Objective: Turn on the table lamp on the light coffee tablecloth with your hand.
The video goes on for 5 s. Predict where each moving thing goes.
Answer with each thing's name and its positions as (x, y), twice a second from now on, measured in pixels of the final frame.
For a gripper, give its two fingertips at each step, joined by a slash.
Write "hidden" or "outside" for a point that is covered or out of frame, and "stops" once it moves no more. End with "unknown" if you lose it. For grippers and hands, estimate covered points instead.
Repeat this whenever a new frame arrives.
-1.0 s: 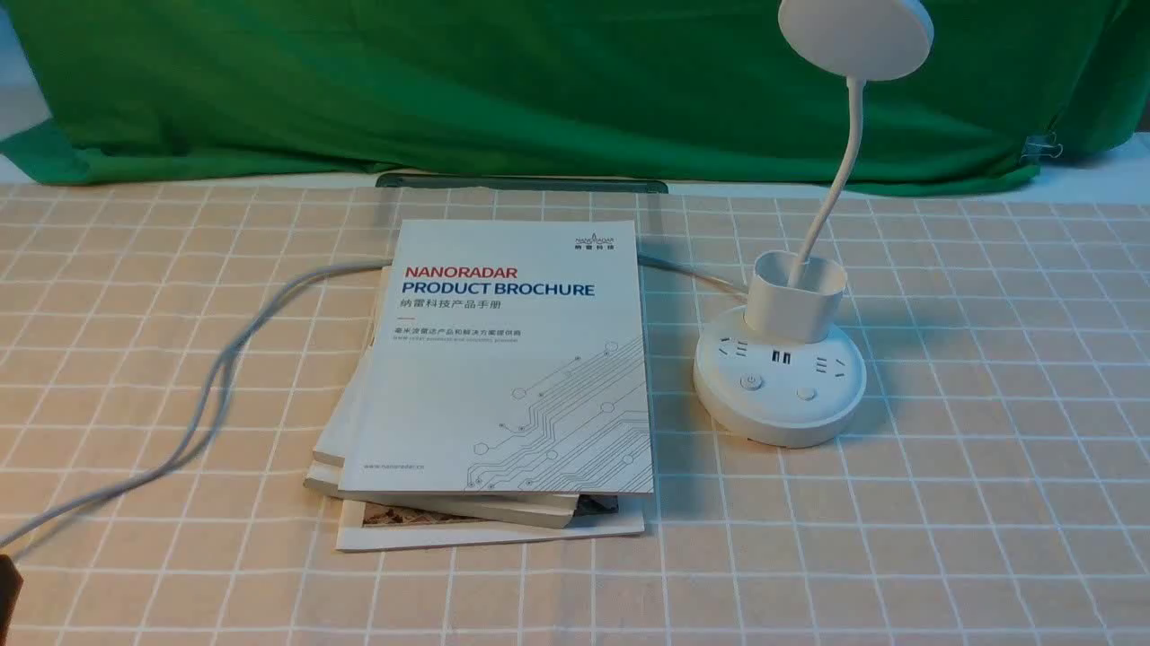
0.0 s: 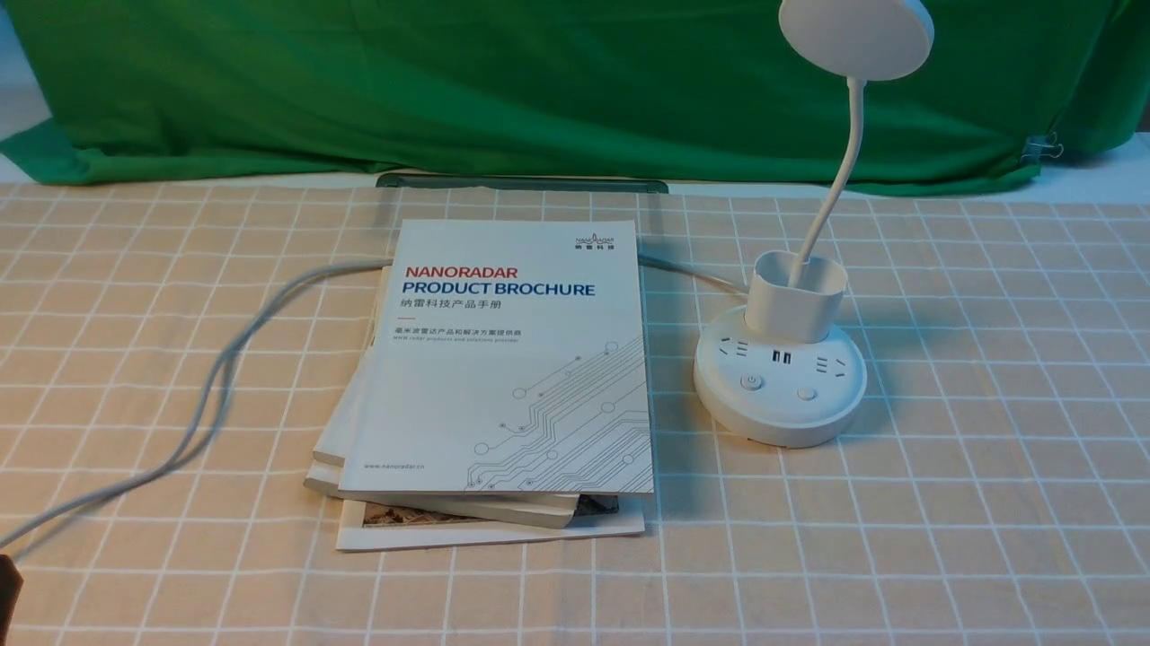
robot's right gripper: outside outside outside outside (921, 357)/(924, 355) (826, 377)/(829, 375) (812, 384)/(815, 382) (806, 393)/(809, 391) (838, 385)/(842, 383) (1053, 338)/(1060, 335) outside

